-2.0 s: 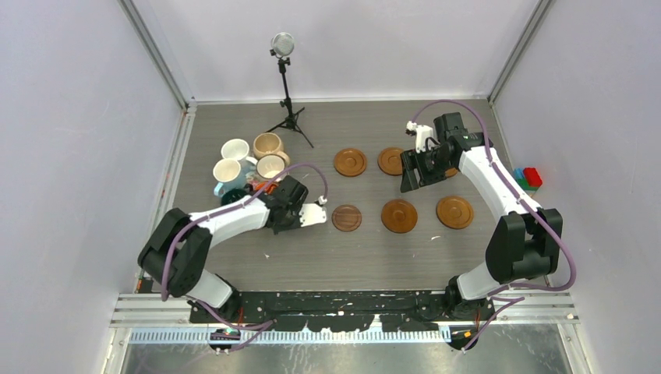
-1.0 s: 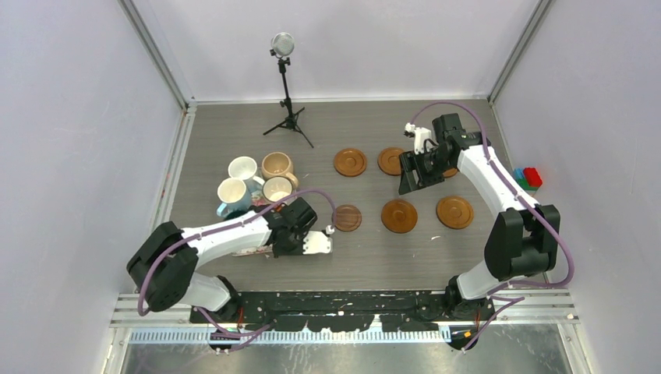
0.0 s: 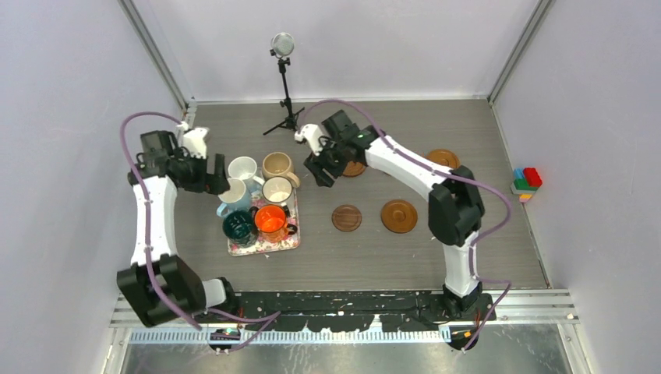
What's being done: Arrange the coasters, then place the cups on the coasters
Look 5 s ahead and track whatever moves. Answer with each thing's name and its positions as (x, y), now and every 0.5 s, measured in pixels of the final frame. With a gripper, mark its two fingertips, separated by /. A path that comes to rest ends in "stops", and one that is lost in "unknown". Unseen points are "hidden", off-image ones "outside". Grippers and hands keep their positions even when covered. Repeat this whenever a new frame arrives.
tan mug: (278, 168) (278, 168) (277, 168) (277, 168) (277, 168) (280, 168) (282, 168) (283, 168) (283, 168) (282, 168) (319, 152)
robot's left gripper: (204, 182)/(230, 186) (195, 186)/(207, 186) (207, 199)/(212, 199) (226, 202)/(229, 203) (227, 201)/(229, 202) (229, 197)/(232, 196) (227, 199)/(234, 197) (225, 199)/(238, 196) (204, 186)/(229, 181) (196, 183)/(224, 179) (196, 186)/(224, 183)
robot's right gripper: (319, 184)/(328, 169) (306, 185)/(312, 172) (302, 194)/(307, 181) (302, 192)/(306, 180) (302, 192)/(307, 179) (302, 192)/(307, 179) (304, 188)/(309, 177) (304, 183)/(308, 172) (298, 183)/(301, 176) (299, 180)/(301, 176) (334, 162)/(337, 158)

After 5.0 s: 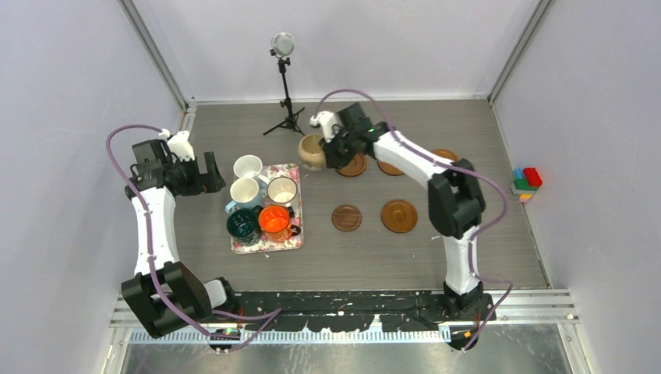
tan mug: (313, 152) (406, 147) (444, 148) (447, 151) stops
robot's left gripper: (196, 186)/(224, 183) (202, 187)/(229, 185) (206, 186)/(232, 185) (206, 187)/(232, 185) (205, 188)/(232, 186) (205, 188)/(232, 186) (206, 189)/(232, 187) (208, 192)/(234, 190) stops
robot's right gripper: (328, 165)/(331, 162) (420, 151)/(425, 149) (456, 167)/(460, 166) (452, 170)/(456, 168) (452, 170)/(456, 168) (451, 175)/(463, 169) (454, 165)/(472, 157) (368, 165)/(383, 152) (312, 208)/(324, 195) (291, 211)/(304, 198) (291, 211)/(303, 199)

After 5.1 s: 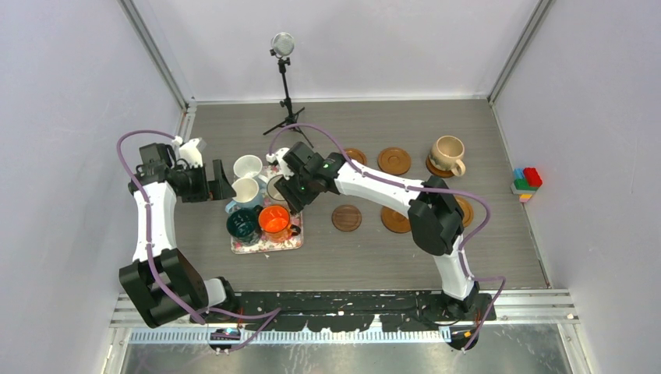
white mug with black rim: (282, 192) (282, 190) (282, 190) (282, 189) (284, 185) (310, 161) (380, 141) (396, 147) stops
robot's right gripper: (293, 208)/(304, 196) (303, 201)/(313, 191) (295, 208)/(304, 195) (296, 207)/(302, 198) (299, 203)/(301, 199) (322, 169)/(325, 166) (392, 157)/(396, 156) (403, 161)/(407, 159) (405, 163)/(409, 162) (403, 165)/(406, 163) (399, 167)/(411, 160)

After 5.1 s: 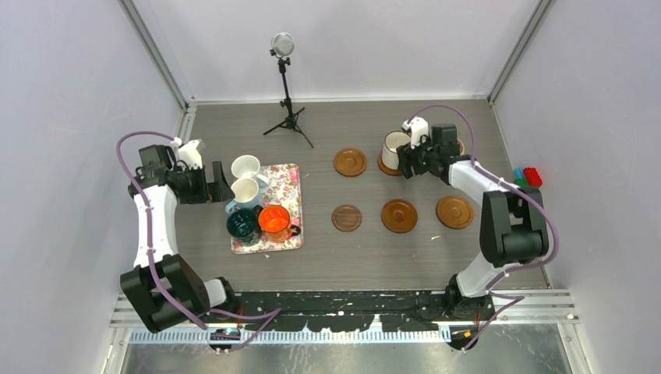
orange mug: (276, 222) (276, 222) (276, 222) (274, 222) (276, 221) (297, 197) (327, 161) (348, 143) (351, 150) stops
robot's right gripper: (399, 168)/(415, 159) (379, 153)/(396, 142) (307, 228)/(316, 209) (290, 235)/(296, 220) (292, 228)/(294, 224) (311, 191)/(314, 188) (349, 159)/(352, 157) (356, 158)/(359, 156) (357, 166)/(361, 164) stops

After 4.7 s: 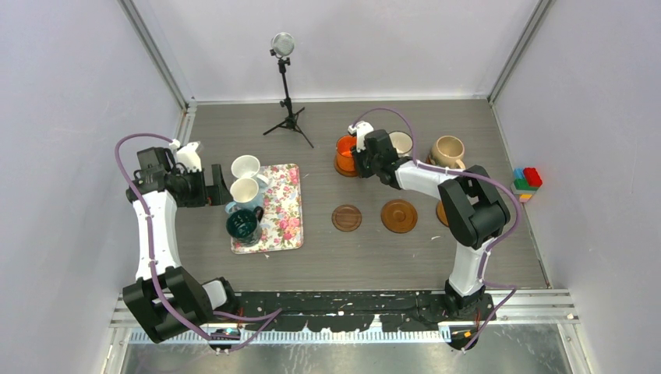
dark green mug: (244, 226) (244, 226) (244, 226) (244, 226) (244, 226) (252, 227) (259, 229) stops
robot's left gripper: (204, 200)/(232, 197) (204, 200)/(232, 197) (204, 200)/(232, 197) (199, 207)/(224, 209) (203, 224)/(219, 227) (213, 217)/(232, 221) (219, 216)/(243, 223) (211, 216)/(237, 220) stops
robot's right gripper: (356, 167)/(360, 165) (358, 167)/(363, 164) (354, 171)/(369, 163) (343, 171)/(359, 160) (326, 184)/(340, 170) (324, 190)/(337, 176) (308, 215)/(313, 196) (291, 226)/(286, 206) (282, 233)/(273, 214) (277, 229)/(268, 209) (276, 229)/(266, 209)

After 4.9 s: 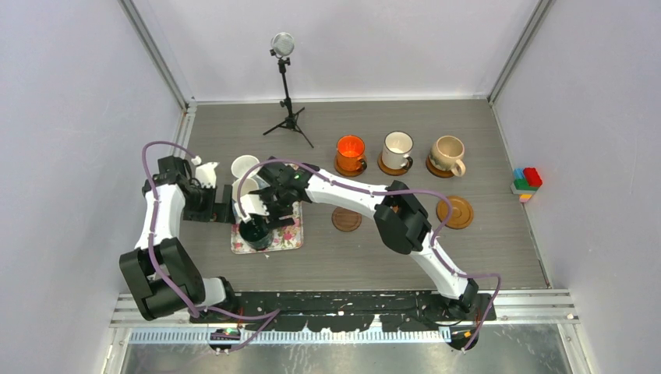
dark green mug: (256, 231) (256, 231) (260, 230) (273, 229) (273, 229) (271, 230) (269, 230) (272, 222) (300, 194) (375, 177) (434, 186)
robot's left gripper: (208, 220)/(234, 221) (213, 215)/(236, 218) (229, 212)/(245, 218) (240, 208)/(260, 219) (228, 205)/(252, 213) (215, 202)/(242, 206) stops
robot's right gripper: (275, 228)/(266, 208) (296, 227)/(288, 208) (306, 216)/(301, 196) (307, 218)/(301, 198) (294, 226)/(282, 206) (297, 229)/(285, 215) (293, 234)/(286, 218) (294, 229)/(293, 225) (318, 202)/(319, 198) (392, 195)/(395, 192) (456, 212)/(460, 211)

